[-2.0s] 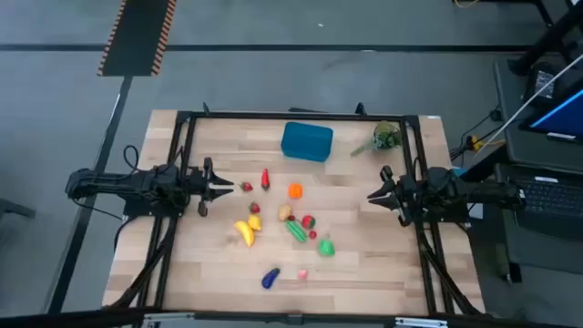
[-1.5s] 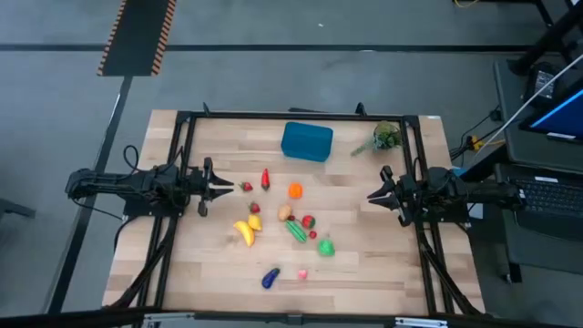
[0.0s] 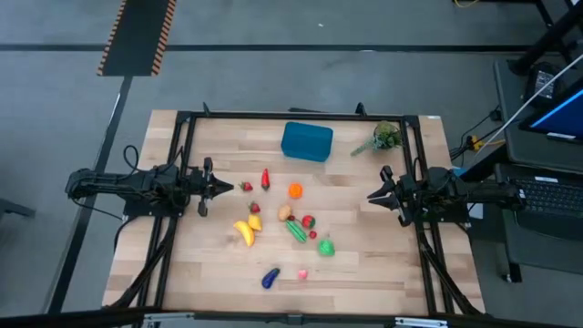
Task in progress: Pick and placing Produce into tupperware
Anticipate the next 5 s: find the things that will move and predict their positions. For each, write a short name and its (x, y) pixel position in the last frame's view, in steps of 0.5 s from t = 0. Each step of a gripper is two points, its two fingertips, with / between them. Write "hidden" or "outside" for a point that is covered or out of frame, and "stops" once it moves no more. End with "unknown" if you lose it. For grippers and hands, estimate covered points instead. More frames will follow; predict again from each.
robot's left gripper: (234, 188)/(234, 188) (234, 188)/(234, 189) (235, 187)/(234, 190) (235, 186)/(234, 190) (235, 181)/(235, 187) (233, 173)/(234, 176) (239, 179)/(239, 179) (244, 177)/(244, 177) (250, 190)/(250, 190) (249, 203)/(249, 203) (249, 215)/(249, 215)
robot's right gripper: (369, 202)/(368, 198) (369, 202)/(368, 198) (369, 202)/(368, 198) (369, 202)/(368, 198) (369, 202)/(368, 198) (367, 196)/(366, 192) (365, 193)/(365, 192) (360, 188)/(360, 188) (348, 197)/(348, 196) (344, 209)/(344, 209) (339, 228)/(339, 228)

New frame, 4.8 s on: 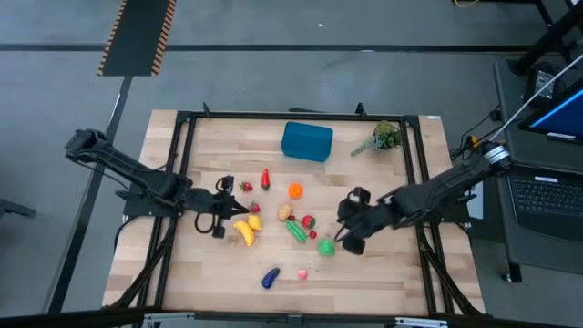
robot's right gripper: (339, 223)/(339, 223) (338, 238)/(338, 237) (337, 239)/(339, 237) (333, 245)/(342, 230) (326, 254)/(336, 239) (324, 260)/(334, 245) (323, 260)/(334, 245) (321, 257)/(332, 242) stops

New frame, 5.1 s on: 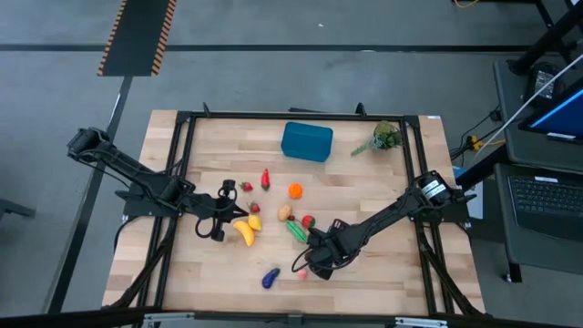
green toy pear: hidden hidden hidden hidden (315, 231) (310, 235) (285, 236) (268, 224) (271, 209) (289, 193) (313, 180)
robot's right gripper: (321, 255)/(328, 240) (322, 252)/(327, 241) (323, 247)/(329, 235) (315, 231)/(323, 219) (310, 232)/(320, 222) (302, 235)/(312, 225) (274, 244)/(280, 231) (256, 231)/(261, 216) (262, 214)/(267, 200) (284, 199)/(290, 186) (305, 184)/(311, 171)

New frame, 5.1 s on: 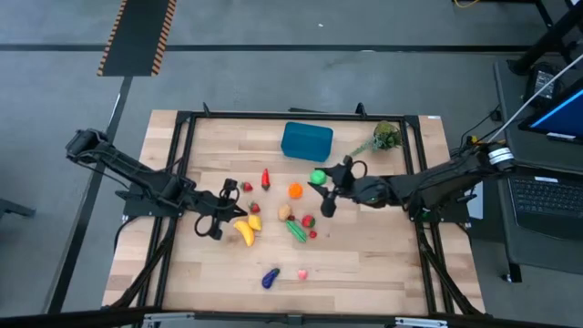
green toy pear: (318, 178) (321, 169) (325, 150) (322, 143) (318, 139) (317, 138) (317, 142) (317, 144) (317, 146) stops
robot's left gripper: (248, 214)/(248, 214) (257, 194)/(257, 194) (258, 180)/(258, 180) stops
robot's right gripper: (309, 183)/(315, 171) (312, 176)/(315, 163) (317, 156)/(321, 144) (314, 149)/(318, 138) (313, 147)/(317, 137) (313, 145)/(317, 136) (314, 152)/(317, 143) (314, 153)/(317, 144) (314, 154)/(317, 146) stops

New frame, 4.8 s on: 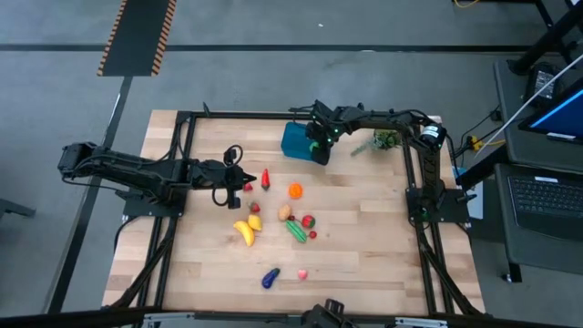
robot's left gripper: (256, 179)/(256, 179) (256, 179)/(256, 179) (256, 179)/(256, 179) (256, 179)/(256, 179) (257, 184)/(257, 184) (250, 193)/(250, 193) (247, 199)/(247, 199) (247, 192)/(247, 192) (246, 181)/(247, 190) (242, 170)/(246, 183) (246, 181)/(247, 195)
robot's right gripper: (313, 156)/(315, 147) (314, 159)/(318, 148) (310, 153)/(313, 142) (316, 144)/(320, 132) (326, 171)/(327, 156) (334, 194)/(332, 177) (334, 198)/(332, 182) stops

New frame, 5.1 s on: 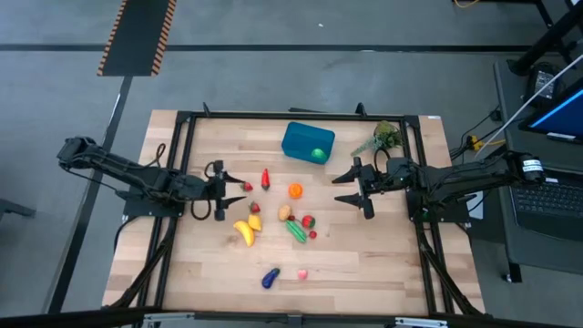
yellow toy banana: (245, 232) (245, 232) (245, 232) (246, 232) hidden hidden hidden (251, 221) (248, 219) (243, 214) (232, 196)
robot's left gripper: (246, 184)/(246, 197) (241, 201)/(239, 214) (240, 226)/(234, 237) (245, 220)/(239, 230) (248, 225)/(241, 235) (249, 226)/(242, 236) (252, 228)/(245, 239) (248, 230)/(242, 240) (246, 231)/(243, 238) (243, 223)/(241, 231) (235, 189)/(235, 198)

